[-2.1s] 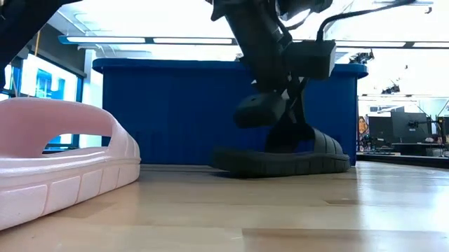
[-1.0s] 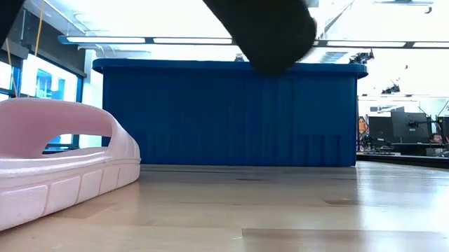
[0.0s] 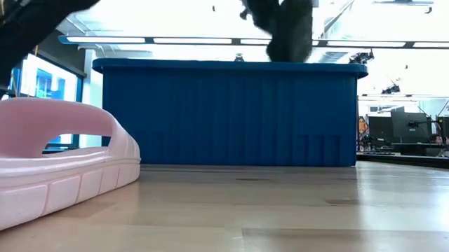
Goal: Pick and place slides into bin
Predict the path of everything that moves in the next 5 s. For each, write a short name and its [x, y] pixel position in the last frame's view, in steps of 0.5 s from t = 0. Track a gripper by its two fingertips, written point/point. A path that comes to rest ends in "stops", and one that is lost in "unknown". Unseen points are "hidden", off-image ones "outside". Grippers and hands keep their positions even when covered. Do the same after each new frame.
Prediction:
robot's left gripper: [281, 34]/[281, 34] [271, 85]/[271, 86] [275, 114]/[276, 115] [272, 114]/[280, 118] [283, 73]/[290, 76] [254, 17]/[257, 16] outside outside outside outside outside

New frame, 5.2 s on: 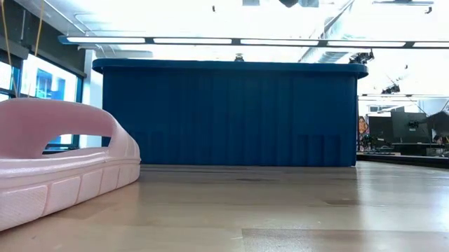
pink slide sandal: [56, 162] [56, 162] [56, 162] [61, 162] [80, 158] [101, 145] [126, 63] hidden hidden [265, 62] [290, 72]
robot's right gripper: outside outside/[139, 14] [80, 83]/[105, 87] [82, 107]/[103, 105] [101, 131]/[118, 120] [117, 138]/[118, 138] outside outside [250, 8]/[250, 8] [250, 80]/[250, 80] [268, 101]/[268, 101]

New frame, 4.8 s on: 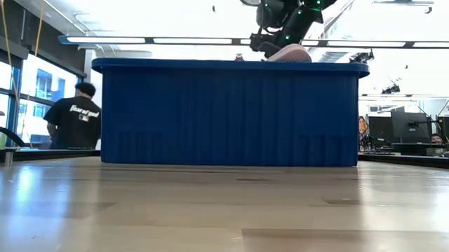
pink slide sandal: [281, 71] [301, 73] [314, 73] [321, 76] [326, 78] stops
blue plastic bin: [230, 112] [238, 108] [243, 106] stops
robot's right gripper: [261, 96]/[261, 96] [297, 109]/[299, 110] [303, 105]/[306, 107] [266, 32]/[271, 42] outside outside outside stops

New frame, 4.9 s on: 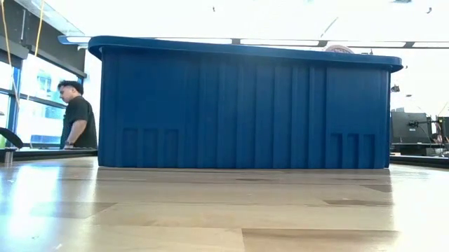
pink slide sandal: hidden hidden hidden hidden [142, 38] [199, 15] hidden hidden hidden hidden hidden
robot's left gripper: outside outside outside outside outside outside [232, 42]/[232, 42] [221, 85]/[221, 85] [244, 87]/[247, 85] [282, 36]/[287, 30] outside
robot's right gripper: outside outside outside outside outside outside [344, 24]/[344, 27] [332, 46]/[333, 46] [323, 73]/[323, 73] [329, 44]/[329, 44] outside

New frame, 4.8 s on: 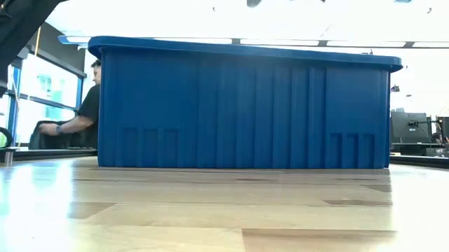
robot's left gripper: [294, 8]/outside outside outside outside outside outside outside outside [106, 2]/outside [107, 18]/[91, 15] [108, 18]/[93, 19]
robot's right gripper: [321, 10]/[321, 10] outside outside outside outside outside outside outside outside outside [391, 4]/[391, 4]

